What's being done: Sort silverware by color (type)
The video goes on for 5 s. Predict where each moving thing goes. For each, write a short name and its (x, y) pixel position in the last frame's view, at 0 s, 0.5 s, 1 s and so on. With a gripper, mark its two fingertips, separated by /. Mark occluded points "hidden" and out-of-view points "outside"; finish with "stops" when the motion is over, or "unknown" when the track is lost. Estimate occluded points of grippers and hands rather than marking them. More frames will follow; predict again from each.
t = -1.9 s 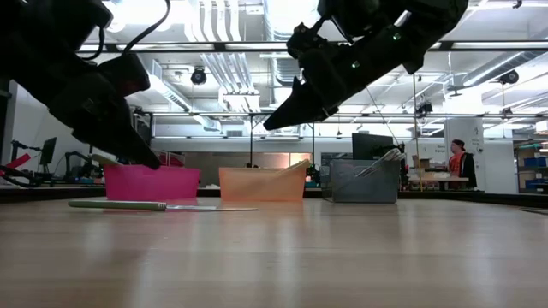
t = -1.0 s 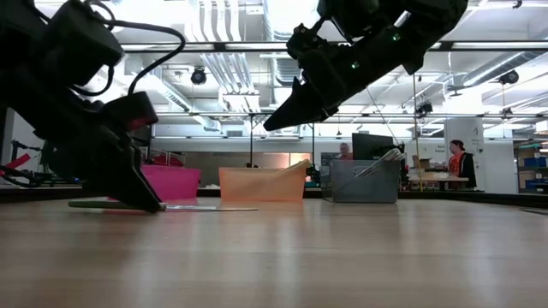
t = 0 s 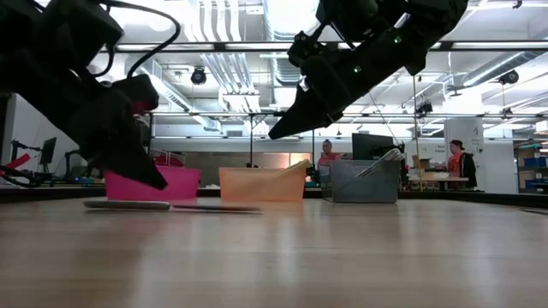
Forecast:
green-handled table knife: (168, 206) (169, 207) (170, 207) (166, 207) (163, 207) (159, 207) (153, 206) stops
robot's left gripper: (164, 183)/(164, 183) (165, 163)/(165, 163) (156, 177)/(155, 177) (151, 192)/(146, 196) (152, 211)/(147, 216) (153, 210)/(152, 211) (146, 195)/(146, 195) (138, 137)/(138, 137) (96, 173)/(96, 173) (125, 182)/(122, 183) (139, 196)/(132, 203)
robot's right gripper: (265, 141)/(265, 141) (265, 142)/(265, 142) (265, 142)/(265, 142) (265, 142)/(265, 142) (266, 143)/(266, 143) (267, 145)/(267, 145) (270, 147)/(270, 147) (290, 124)/(290, 124) (290, 142)/(290, 142) (225, 169)/(225, 169) (222, 196)/(222, 196)

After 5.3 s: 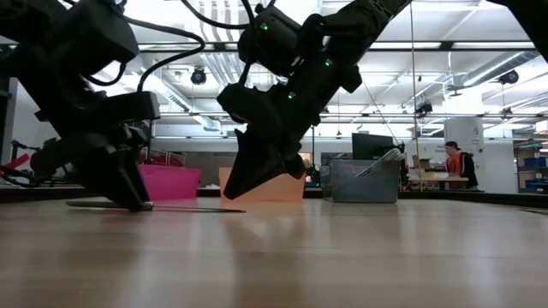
robot's left gripper: (142, 203)/(135, 211) (138, 210)/(138, 210) (153, 187)/(153, 187) (161, 162)/(161, 162) (163, 157)/(163, 157) (152, 165)/(152, 165) (152, 176)/(150, 178) (146, 207)/(145, 213) (148, 205)/(147, 211) (143, 210)/(143, 211) (147, 194)/(146, 194)
robot's right gripper: (223, 198)/(223, 199) (225, 194)/(225, 194) (244, 126)/(244, 126) (254, 99)/(254, 99) (283, 70)/(283, 70) (281, 87)/(281, 87) (280, 94)/(280, 94) (280, 96)/(280, 96) (280, 96)/(280, 96) (280, 96)/(280, 96) (282, 101)/(282, 101)

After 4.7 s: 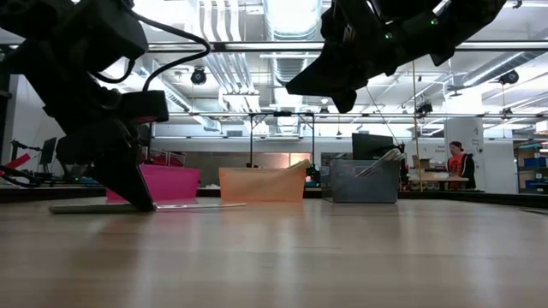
green-handled table knife: (146, 207) (152, 206) (155, 208) (155, 208) (154, 207) (152, 206) (151, 205) (146, 207) (141, 210) (139, 210) (129, 210)
robot's left gripper: (144, 209)/(144, 209) (151, 176)/(151, 176) (145, 171)/(144, 171) (141, 181)/(130, 184) (156, 204)/(145, 211) (152, 213)/(150, 215) (152, 208)/(152, 208) (156, 200)/(156, 200) (164, 194)/(164, 194) (158, 186)/(158, 186) (145, 195)/(144, 195)
robot's right gripper: (280, 97)/(280, 97) (284, 104)/(284, 105) stops

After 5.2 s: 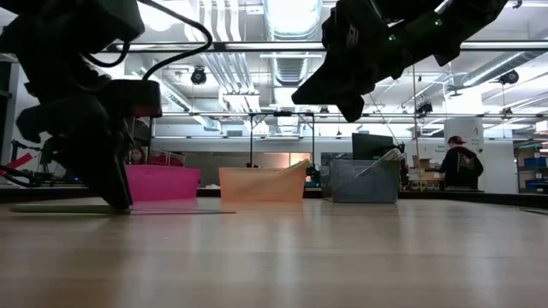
green-handled table knife: (122, 210) (123, 210) (125, 209) (125, 209) (122, 210) (122, 210) (122, 210) (122, 210) (122, 211) (123, 211) (112, 194)
robot's left gripper: (128, 202)/(125, 203) (131, 209)/(123, 216) (122, 220)/(122, 221) (141, 192)/(141, 192) (129, 172)/(129, 172) (67, 148)/(67, 148) (111, 153)/(105, 151) (126, 187)/(122, 190) (130, 214)/(130, 219) (131, 214)/(131, 214) (131, 183)/(131, 182)
robot's right gripper: (286, 107)/(286, 107) (286, 107)/(286, 107) (286, 106)/(286, 106) (287, 106)/(287, 106) (291, 110)/(291, 110) (291, 97)/(291, 97) (289, 103)/(289, 103) (287, 115)/(287, 115) stops

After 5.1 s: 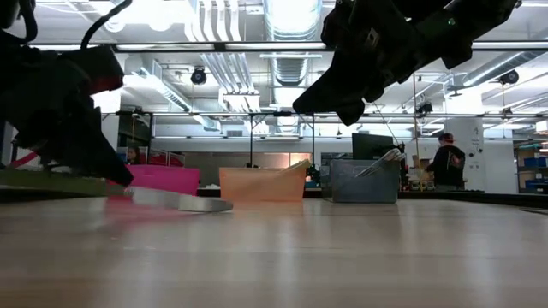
green-handled table knife: (110, 190) (108, 209) (108, 209) (108, 209) (108, 209) (108, 209) (108, 209) (108, 209) (109, 210) (106, 200) (116, 169)
robot's left gripper: (131, 176)/(131, 176) (124, 142)/(124, 142) (88, 169)/(88, 169) (54, 182)/(54, 182) (84, 170)/(77, 172) (88, 188)/(71, 192) (100, 189)/(90, 189) (110, 210)/(104, 215) (103, 215)/(102, 215) (101, 204)/(100, 203) (114, 167)/(114, 166)
robot's right gripper: (287, 116)/(287, 116) (286, 114)/(286, 114) (242, 116)/(242, 116) (218, 167)/(219, 167) (195, 193)/(196, 193) (196, 195)/(196, 195) (196, 195)/(196, 195) (196, 195)/(196, 195) (196, 195)/(196, 195) (201, 161)/(201, 161) (204, 108)/(205, 109)

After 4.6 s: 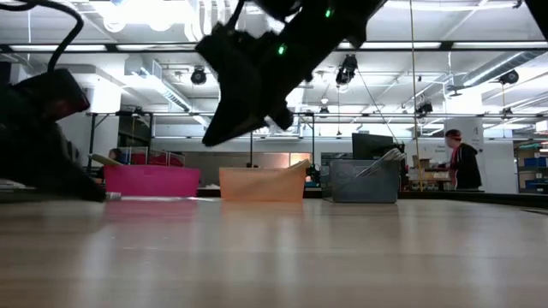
green-handled table knife: (104, 196) (119, 162) (129, 121) (123, 107) (127, 129) (137, 152) (140, 171) stops
robot's left gripper: (103, 195)/(103, 195) (117, 160)/(117, 159) (144, 127)/(145, 126) (128, 103)/(129, 102) (125, 133)/(126, 133) (136, 148)/(138, 148) (136, 150)/(138, 151) (136, 131)/(138, 131) (164, 69)/(165, 66) (150, 50)/(151, 47) (155, 57)/(156, 54)
robot's right gripper: (202, 149)/(202, 149) (210, 103)/(211, 103) (244, 76)/(244, 76) (267, 75)/(267, 75) (267, 76)/(267, 76) (267, 77)/(267, 77) (267, 77)/(267, 77) (276, 84)/(276, 85) (363, 125)/(363, 125) (457, 148)/(457, 148) (500, 164)/(500, 164)

